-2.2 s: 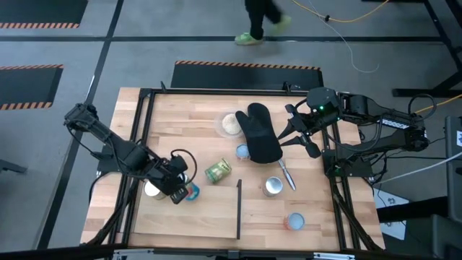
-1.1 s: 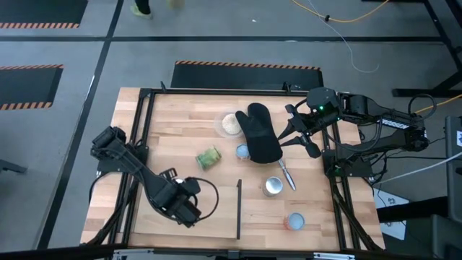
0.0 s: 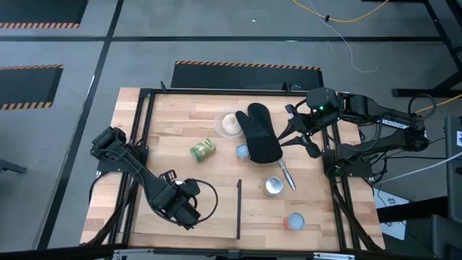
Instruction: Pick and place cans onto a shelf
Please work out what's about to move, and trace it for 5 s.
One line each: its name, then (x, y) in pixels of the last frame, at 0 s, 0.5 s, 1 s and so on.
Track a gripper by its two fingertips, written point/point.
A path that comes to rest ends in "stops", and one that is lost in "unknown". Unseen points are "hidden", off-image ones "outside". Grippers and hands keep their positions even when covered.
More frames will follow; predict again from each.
green can: (202, 150) (208, 157) (213, 164) (215, 167) (215, 167) (210, 160) (205, 153) (203, 151) (205, 154) (210, 160) (215, 167)
robot's left gripper: (181, 196)/(181, 197) (181, 195)/(182, 198) (181, 194)/(183, 197) (184, 191)/(186, 194) (185, 190)/(187, 192) (184, 192)/(185, 193) (178, 197)/(178, 197) (175, 196)/(175, 196) (174, 196)/(175, 198) (175, 195)/(175, 199) (200, 176)/(200, 180)

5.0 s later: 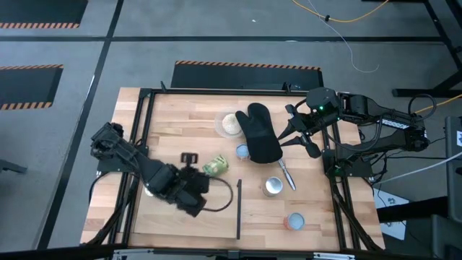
green can: (215, 167) (213, 164) (211, 162) (209, 160) (204, 153) (203, 153) (206, 157) (210, 162) (214, 166) (214, 166) (210, 161)
black oven mitt: (260, 134) (260, 134) (260, 134) (260, 134) (260, 134) (260, 133) (259, 132) (259, 130) (258, 129) (263, 122) (279, 114)
robot's left gripper: (200, 176)/(200, 180) (221, 159)/(220, 163) (226, 150)/(226, 153) (230, 147)/(229, 150) (230, 147)/(229, 150) (230, 147)/(229, 150) (230, 147)/(229, 151) (230, 148)/(229, 151) (230, 153)/(229, 156) stops
robot's right gripper: (281, 146)/(278, 140) (285, 151)/(282, 146) (280, 161)/(278, 156) (268, 159)/(268, 153) (267, 155)/(268, 144) (267, 166)/(265, 152) (265, 161)/(264, 150) (264, 156)/(264, 155) (260, 147)/(260, 145) (266, 132)/(266, 131) (286, 107)/(286, 106)

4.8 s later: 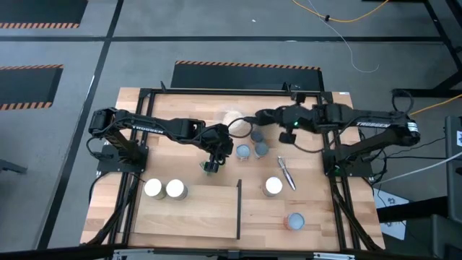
green can: (212, 163) (207, 157) (204, 154) (205, 155) (209, 160) (214, 166) (214, 167) (211, 162) (209, 159) (208, 158) (207, 156)
black oven mitt: (271, 118) (292, 109) (310, 113) (301, 129) (298, 134) (297, 136) (294, 146) stops
robot's left gripper: (230, 153)/(229, 157) (230, 153)/(229, 157) (231, 153)/(230, 156) (231, 153)/(230, 156) (231, 153)/(230, 156) (240, 150)/(240, 154) (255, 144)/(254, 147) stops
robot's right gripper: (279, 114)/(279, 113) (305, 95)/(306, 94) (311, 106)/(312, 105) (300, 131)/(301, 130) (300, 133)/(302, 129) (299, 135)/(302, 128) (301, 127)/(304, 120) (282, 139)/(282, 131) (273, 153)/(272, 145) (267, 156)/(265, 148) (266, 158)/(264, 151)

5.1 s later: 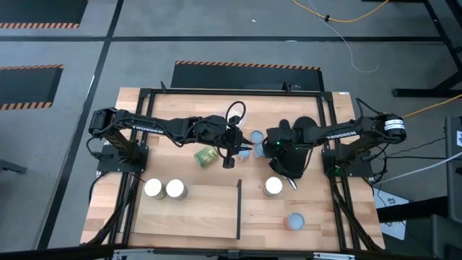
green can: (206, 156) (211, 162) (214, 166) (213, 165) (209, 161) (206, 157) (205, 155) (205, 155) (207, 158) (211, 162) hidden
orange-labelled can: (261, 151) (262, 151) (261, 152) (258, 154) (256, 156) (253, 157) (252, 158) (252, 157) (251, 155) (243, 155) (214, 173)
robot's left gripper: (253, 145)/(252, 149) (253, 145)/(252, 149) (253, 150)/(252, 154) (254, 155)/(253, 158) (254, 154)/(252, 161) (253, 159)/(250, 167) (252, 160)/(250, 166) (251, 162)/(251, 162) (250, 161)/(250, 161) (247, 159)/(247, 159) (215, 181)/(215, 181)
robot's right gripper: (265, 157)/(264, 151) (264, 154)/(264, 153) (263, 160)/(263, 159) (258, 153)/(258, 152) (259, 158)/(258, 157) (257, 162)/(256, 161) (255, 162)/(254, 161) (254, 161)/(253, 160) (256, 163)/(253, 159) (265, 155)/(263, 151) (278, 148)/(276, 143)

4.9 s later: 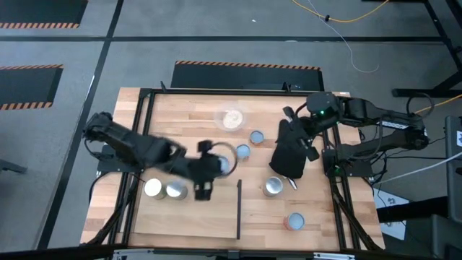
green can: hidden (212, 162) (209, 159) (206, 155) (207, 155) (208, 156) (211, 160) (214, 165) (213, 164) (210, 160) (208, 157)
orange-labelled can: (222, 166) (183, 200) (165, 210) (155, 212) (155, 213) (154, 214) (154, 214) (154, 214) (154, 214) hidden (154, 214)
robot's left gripper: (223, 174)/(223, 174) (187, 208)/(187, 208) (164, 220)/(165, 221) (160, 218)/(161, 218) (161, 215)/(162, 215) (161, 216)/(161, 216) (160, 215)/(162, 218) (160, 215)/(162, 218) (166, 224)/(167, 227) (200, 194)/(200, 197) (227, 155)/(227, 158)

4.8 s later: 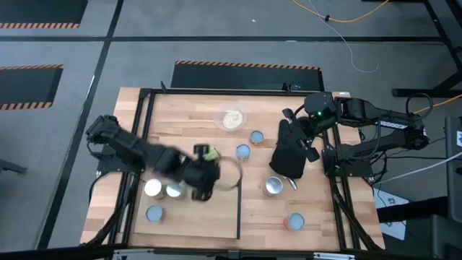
small silver-topped can: (243, 152) hidden hidden hidden hidden hidden hidden hidden hidden hidden (191, 208)
robot's left gripper: (215, 171)/(215, 174) (236, 146)/(236, 151) (245, 155)/(244, 160) (245, 154)/(244, 158) (245, 153)/(244, 158) (245, 155)/(244, 160) (245, 156)/(244, 161) (245, 158)/(245, 158) (244, 152)/(244, 152) (213, 171)/(213, 171) (188, 221)/(188, 221)

